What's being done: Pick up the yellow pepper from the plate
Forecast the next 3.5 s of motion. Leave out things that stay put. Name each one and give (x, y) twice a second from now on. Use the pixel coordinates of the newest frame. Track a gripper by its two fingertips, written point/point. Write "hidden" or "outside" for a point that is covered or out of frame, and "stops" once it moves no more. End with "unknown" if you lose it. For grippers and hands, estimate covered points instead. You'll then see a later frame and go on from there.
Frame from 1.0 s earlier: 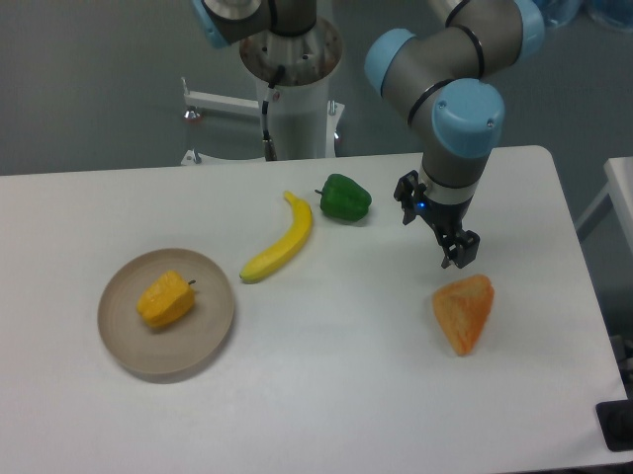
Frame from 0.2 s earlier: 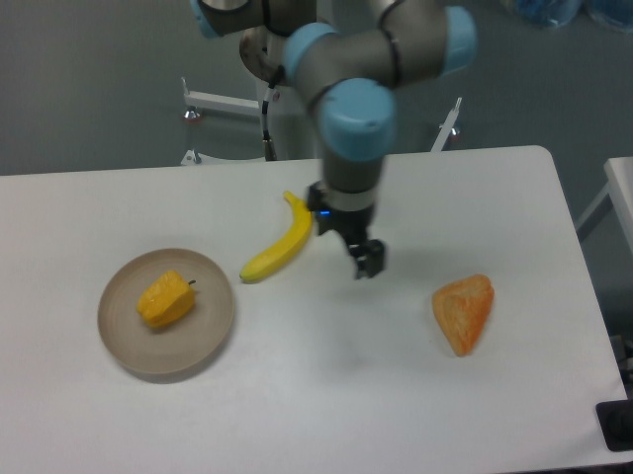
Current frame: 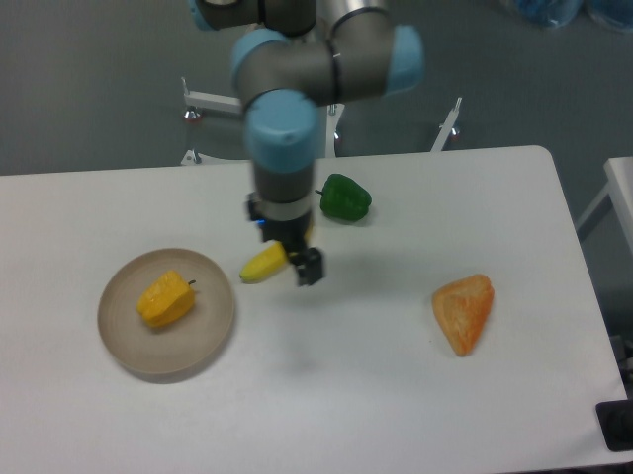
yellow pepper: (166, 299) (166, 299) (166, 299) (207, 282) (247, 265) (319, 246) (382, 237) (401, 238)
gripper: (291, 281)/(258, 241) (192, 300)/(159, 264) (183, 316)/(150, 282) (170, 299)/(169, 298) (222, 264)/(221, 263) (330, 241)/(330, 241) (400, 236)/(399, 235) (409, 237)/(407, 236)

